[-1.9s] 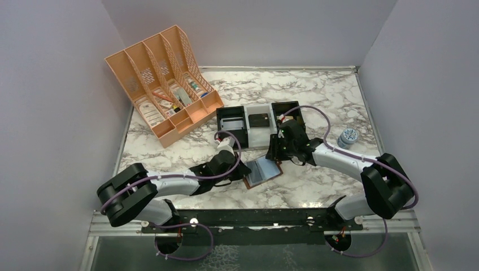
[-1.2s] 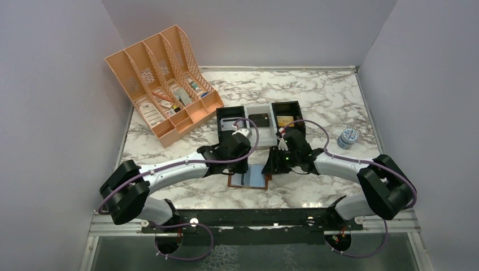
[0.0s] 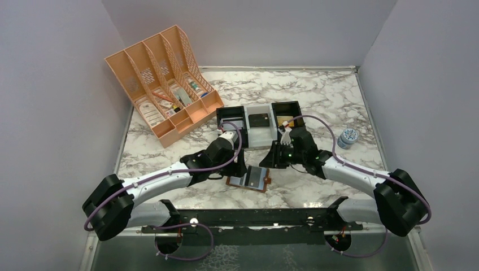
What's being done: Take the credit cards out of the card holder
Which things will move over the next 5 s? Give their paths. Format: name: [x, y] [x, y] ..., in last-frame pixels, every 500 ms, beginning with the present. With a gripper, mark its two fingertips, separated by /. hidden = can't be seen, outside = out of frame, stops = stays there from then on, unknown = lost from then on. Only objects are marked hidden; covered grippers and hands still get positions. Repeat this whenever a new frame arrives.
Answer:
robot's left gripper: [232, 168]/[247, 170] [239, 167]/[252, 169] [247, 173]/[252, 174] stops
robot's right gripper: [260, 165]/[263, 165] [261, 174]/[263, 174] [262, 173]/[264, 174] [262, 173]/[264, 173] [258, 169]/[260, 169] [259, 175]/[261, 175] stops

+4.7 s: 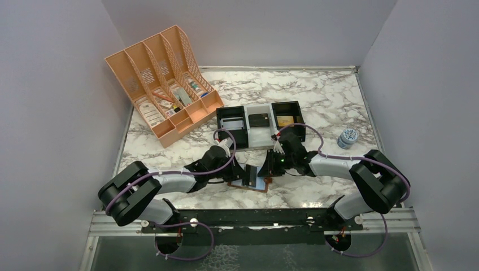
black credit card: [250, 176] [249, 176] [245, 174] [236, 167] [233, 156] [239, 150] [245, 150] [247, 150] [248, 151] [250, 148] [252, 142]
robot's left gripper: [248, 175]/[249, 175] [248, 176]/[251, 176] [245, 176]/[245, 176] [234, 166]/[234, 166] [231, 155]/[231, 155] [238, 150]/[238, 150] [245, 152]/[245, 152] [246, 152]/[246, 152] [247, 152]/[247, 152] [246, 154]/[247, 154] [236, 153]/[244, 156]
robot's right gripper: [259, 174]/[261, 174] [259, 174]/[261, 174] [259, 173]/[261, 173] [259, 161]/[266, 160] [272, 142]/[284, 142] [257, 150]/[262, 147] [249, 152]/[250, 149] [249, 151]/[249, 150] [248, 152]/[248, 152] [248, 153]/[248, 152] [253, 141]/[253, 141]

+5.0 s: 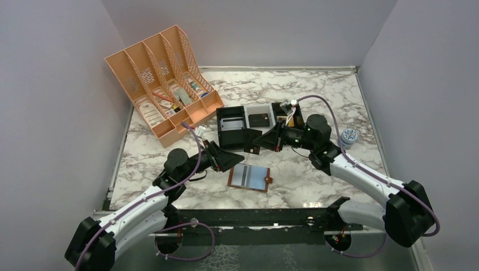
black credit card: [252, 141] [260, 125] hidden hidden hidden hidden hidden hidden [259, 121] stops
robot's left gripper: [236, 153]/[244, 156] [206, 142]/[226, 143] [190, 146]/[212, 147] [181, 143]/[205, 142] [182, 144]/[206, 144] [182, 145]/[206, 144] [182, 145]/[206, 145] [184, 146]/[207, 146] [186, 147]/[209, 148] [196, 150]/[218, 150] [203, 154]/[223, 153]
robot's right gripper: [253, 141]/[254, 141] [268, 124]/[268, 124] [260, 119]/[260, 118] [259, 117]/[259, 117] [260, 115]/[260, 114] [258, 120]/[260, 114] [258, 122]/[261, 114] [255, 118]/[260, 107] [254, 122]/[265, 117] [244, 164]/[251, 163] [242, 173]/[249, 173]

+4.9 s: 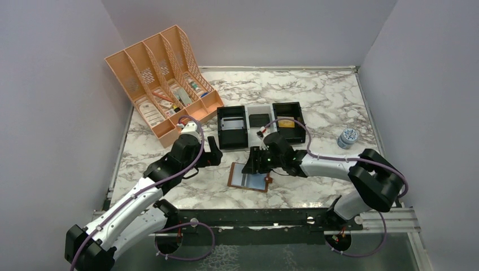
robot's left gripper: [201, 154]/[222, 153] [217, 161]/[229, 161] [230, 173]/[236, 174] [236, 179]/[238, 179] [236, 179]/[237, 179] [237, 178]/[237, 178] [237, 178]/[237, 178] [236, 178]/[237, 178] [248, 170]/[253, 171] [244, 175]/[246, 176] [244, 175]/[246, 175]
robot's right gripper: [242, 171]/[249, 171] [242, 174]/[246, 174] [245, 173]/[248, 173] [247, 173]/[249, 173] [249, 172]/[249, 172] [251, 174]/[252, 174] [252, 174]/[253, 175] [256, 174]/[257, 175] stops

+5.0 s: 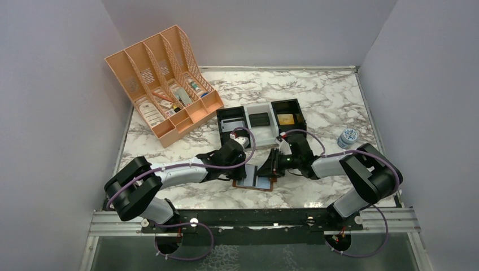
brown card holder: [254, 177] [254, 177] [254, 177] [255, 177] [258, 177] [262, 178] [262, 179] stops
grey credit card with black stripe: [250, 176] [249, 176] [249, 176] [251, 176] [254, 176] [257, 176] [258, 177] [258, 177] [260, 177] [263, 177] [265, 178]
robot's left gripper: [244, 175]/[246, 175] [244, 175]/[245, 176] [244, 175]/[245, 176] [244, 176]/[245, 176] [245, 176]/[245, 176] [244, 177]/[245, 178] [259, 172]/[263, 174] [253, 178]/[255, 178] stops
robot's right gripper: [256, 173]/[258, 175] [255, 174]/[257, 176] [256, 174]/[258, 175] [256, 175]/[256, 176] [260, 176]/[261, 176] [264, 176]/[264, 176] [264, 178]/[264, 178] [264, 178]/[265, 178] [267, 176]/[267, 177] [268, 178]/[269, 178] [273, 178]/[273, 178]

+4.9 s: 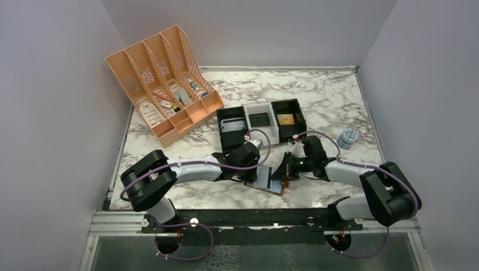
grey credit card with black stripe: [264, 177] [266, 178] [266, 178] [266, 178] [266, 178] [268, 177] [275, 170] [276, 160] [268, 153] [249, 138] [229, 127]
robot's left gripper: [255, 178]/[256, 178] [255, 175]/[260, 176] [260, 176]/[262, 177] [260, 176]/[262, 177] [260, 176]/[262, 177] [260, 176]/[262, 177] [256, 177]/[258, 178] [249, 173]/[256, 176] [218, 150]/[239, 152] [187, 140]/[211, 139] [173, 143]/[197, 141]
robot's right gripper: [271, 177]/[272, 178] [273, 178]/[274, 179] [272, 179]/[273, 179] [270, 177]/[271, 179] [269, 177]/[270, 178] [271, 176]/[272, 176] [278, 167]/[279, 167] [277, 162]/[278, 162] [270, 153]/[270, 152] [250, 139]/[251, 139] [235, 123]/[236, 123]

